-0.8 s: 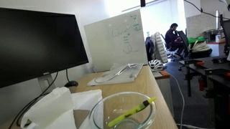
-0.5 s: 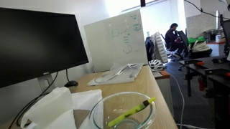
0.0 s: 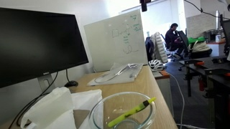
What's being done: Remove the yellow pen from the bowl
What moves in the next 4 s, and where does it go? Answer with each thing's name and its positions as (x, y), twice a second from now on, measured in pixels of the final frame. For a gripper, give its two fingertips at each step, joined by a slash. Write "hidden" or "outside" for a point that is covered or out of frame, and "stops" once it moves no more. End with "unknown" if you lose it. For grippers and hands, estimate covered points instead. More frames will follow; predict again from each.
yellow highlighter pen: (132, 112) (132, 112) (132, 112) (132, 112) (130, 109) (129, 105) (118, 77) (106, 61) (113, 74)
gripper: (144, 11)/(147, 2) (144, 49)/(148, 48) (136, 79)/(139, 88) (135, 96)/(136, 104) (138, 110)/(141, 123) (134, 112)/(135, 116) (126, 83)/(126, 84) (110, 64)/(109, 64) (115, 77)/(116, 78)

